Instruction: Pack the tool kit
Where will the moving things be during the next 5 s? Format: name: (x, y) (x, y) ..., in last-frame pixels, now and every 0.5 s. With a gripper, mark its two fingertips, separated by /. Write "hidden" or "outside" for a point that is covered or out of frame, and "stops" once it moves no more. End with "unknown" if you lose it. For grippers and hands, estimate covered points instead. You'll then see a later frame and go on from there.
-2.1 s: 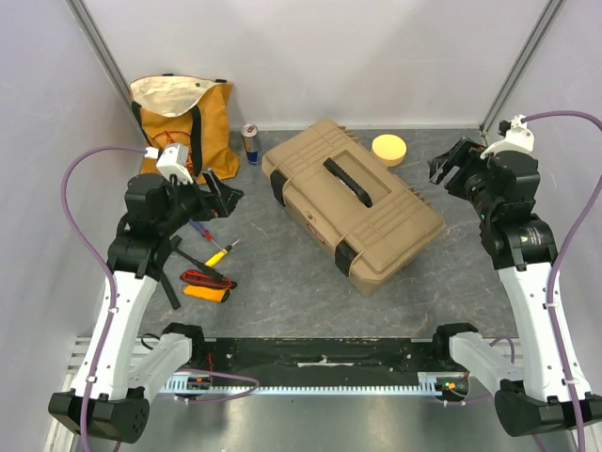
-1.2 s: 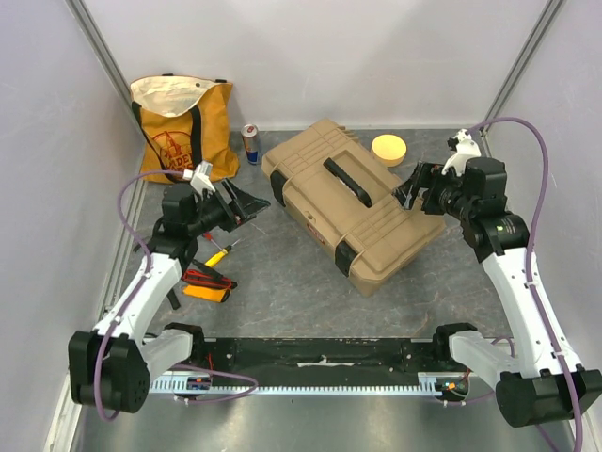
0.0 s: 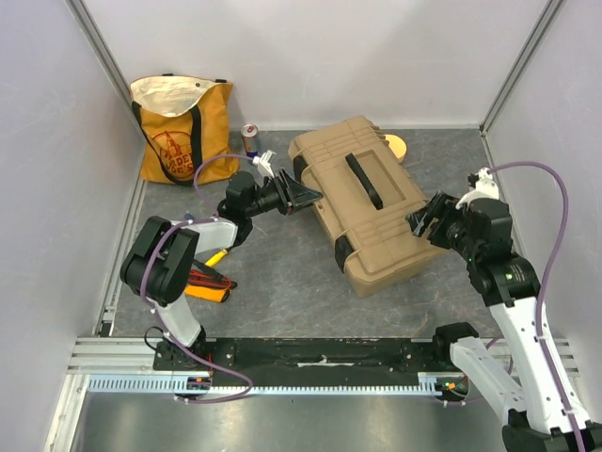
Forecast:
robot's left gripper: (318, 201)/(322, 196) (290, 192)/(304, 183) (262, 190)/(276, 175) (281, 192)/(286, 176) (289, 184)/(291, 169) (296, 181)/(297, 167) (309, 184)/(307, 167) (317, 181)/(310, 163) (314, 175)/(310, 166) (314, 178)/(311, 168) (319, 176)/(313, 159)
robot's right gripper: (408, 216)/(430, 224) (408, 189)/(436, 194) (364, 189)/(391, 185) (385, 180)/(417, 182) (398, 187)/(428, 189) (400, 192)/(420, 196) (401, 198)/(416, 207) (397, 199)/(412, 209) (395, 200)/(411, 210) (392, 201)/(410, 210) (385, 197)/(409, 207)

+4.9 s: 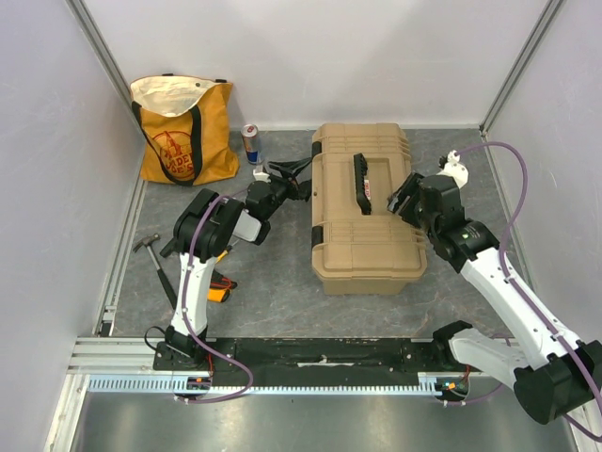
tan plastic toolbox: (368, 208) (367, 207) (367, 207) (367, 208) (367, 208) (366, 208) (366, 209) (366, 209) (358, 200) (357, 194) (357, 193)
robot's left gripper: (319, 177)/(313, 160) (319, 172)/(315, 158) (319, 172)/(315, 158) (314, 173)/(311, 160) (307, 170)/(307, 161) (300, 167)/(304, 158) (296, 159)/(307, 151) (282, 174)/(301, 165) (280, 215)/(298, 207) (284, 238)/(291, 221) (300, 236)/(297, 214)
robot's right gripper: (389, 200)/(410, 209) (382, 195)/(407, 202) (383, 194)/(407, 199) (383, 193)/(406, 198) (383, 192)/(406, 198) (383, 191)/(405, 197) (382, 190)/(405, 196) (383, 190)/(405, 195) (385, 183)/(400, 186) (385, 174)/(399, 179) (385, 174)/(399, 179)

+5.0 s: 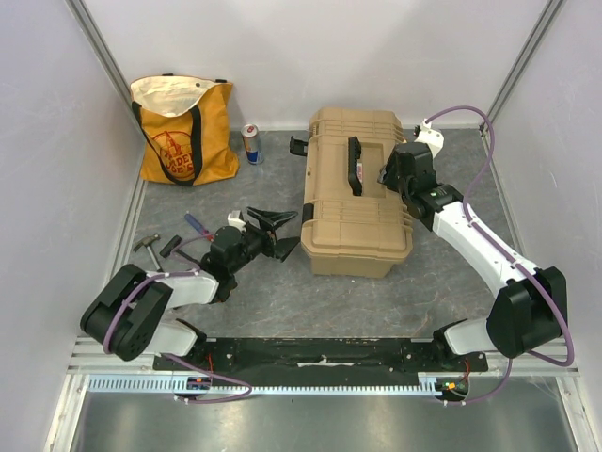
tan plastic toolbox: (357, 193) (357, 192) (358, 191) (357, 189) (355, 190) (354, 190) (354, 190) (352, 191) (356, 196) (359, 202) (361, 208)
robot's left gripper: (300, 236)/(297, 214) (308, 235)/(303, 213) (305, 226)/(302, 218) (301, 226)/(300, 218) (290, 222)/(291, 217) (288, 223)/(297, 211) (288, 215)/(305, 208) (285, 216)/(300, 206) (248, 243)/(263, 224) (230, 221)/(255, 208) (233, 208)/(261, 202)
robot's right gripper: (385, 174)/(399, 179) (386, 175)/(400, 180) (388, 174)/(402, 180) (387, 174)/(401, 180) (385, 174)/(399, 180) (383, 174)/(397, 179) (383, 174)/(397, 179) (381, 172)/(395, 178) (383, 170)/(398, 176) (397, 194)/(413, 197) (392, 171)/(422, 176)

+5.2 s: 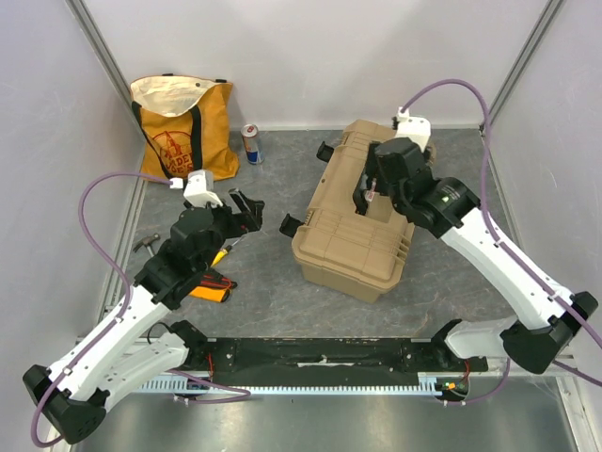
tan plastic toolbox: (362, 210) (362, 210) (364, 210) (367, 206) (367, 197) (372, 190) (379, 184) (388, 180) (389, 179) (390, 177) (385, 178)
robot's left gripper: (232, 207)/(261, 201) (229, 212)/(258, 206) (230, 213)/(259, 209) (230, 214)/(259, 209) (237, 215)/(265, 211) (269, 214)/(296, 213) (299, 215)/(323, 216) (309, 203)/(333, 209) (330, 199)/(351, 206) (336, 195)/(337, 196) (324, 198)/(324, 198)
robot's right gripper: (371, 172)/(402, 174) (344, 189)/(366, 190) (360, 189)/(367, 190) (361, 184)/(369, 183) (365, 174)/(372, 174) (387, 163)/(394, 164) (414, 157)/(420, 160) (423, 157)/(429, 160) (426, 157)/(431, 160) (435, 157)/(439, 161) (438, 160)/(442, 164)

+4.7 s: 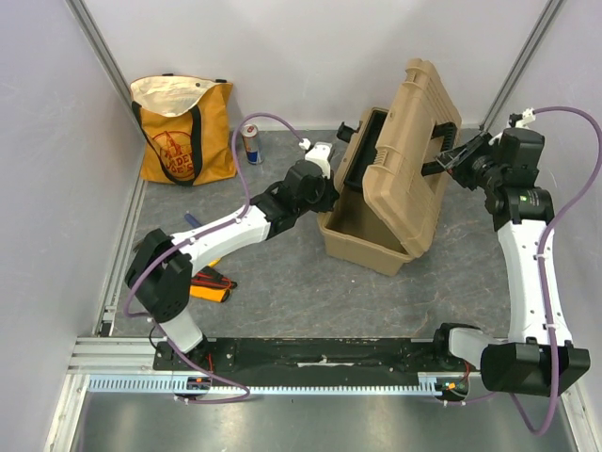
tan plastic toolbox: (389, 176) (381, 180) (373, 184) (373, 185) (373, 185) (373, 185) (369, 184) (332, 171) (320, 154) (324, 149) (325, 149)
black tool tray: (392, 156) (374, 160) (356, 163) (356, 163) (356, 163) (356, 163) (354, 163) (316, 154) (293, 141) (296, 138) (296, 137)
blue and silver drink can: (251, 144) (251, 144) (251, 144) (251, 144) (251, 144) (251, 144) (251, 144) (251, 144) (239, 142) stops
robot's left gripper: (334, 194)/(334, 194) (318, 199)/(318, 199) (296, 203)/(296, 203) (292, 204)/(297, 204) (290, 206)/(298, 205) (290, 213)/(302, 213) (286, 209)/(296, 209) (259, 211)/(270, 207) (258, 207)/(268, 202) (266, 204)/(276, 199) (266, 204)/(276, 199)
robot's right gripper: (440, 157)/(444, 161) (448, 163)/(452, 167) (469, 177)/(482, 194) (498, 157)/(523, 183) (457, 157)/(486, 170) (446, 156)/(474, 169) (446, 153)/(473, 166) (445, 150)/(471, 164) (444, 148)/(469, 161) (447, 145)/(473, 159) (458, 132)/(486, 146)

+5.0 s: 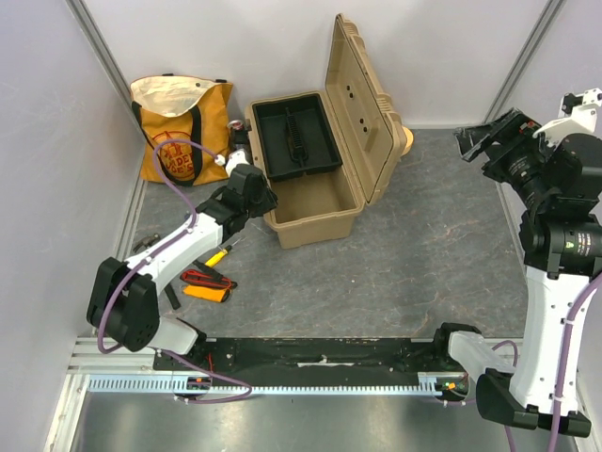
black tool tray: (296, 137) (301, 141) (301, 141) (301, 141) (301, 141) (301, 141) (301, 141) (301, 141) (297, 134) (333, 125) (409, 120)
robot's left gripper: (266, 204)/(277, 199) (273, 215)/(297, 208) (261, 191)/(287, 184) (233, 189)/(262, 180) (212, 191)/(243, 180) (202, 194)/(232, 183) (201, 195)/(231, 184) (204, 198)/(233, 188) (203, 199)/(233, 189) (202, 201)/(232, 190) (206, 204)/(235, 195)
robot's right gripper: (459, 130)/(487, 145) (457, 119)/(487, 128) (419, 100)/(443, 101) (314, 125)/(339, 119) (273, 156)/(301, 144) (298, 143)/(318, 136) (295, 157)/(310, 151) (298, 148)/(307, 145) (300, 145)/(307, 142) (291, 106)/(300, 103) (377, 50)/(390, 51)

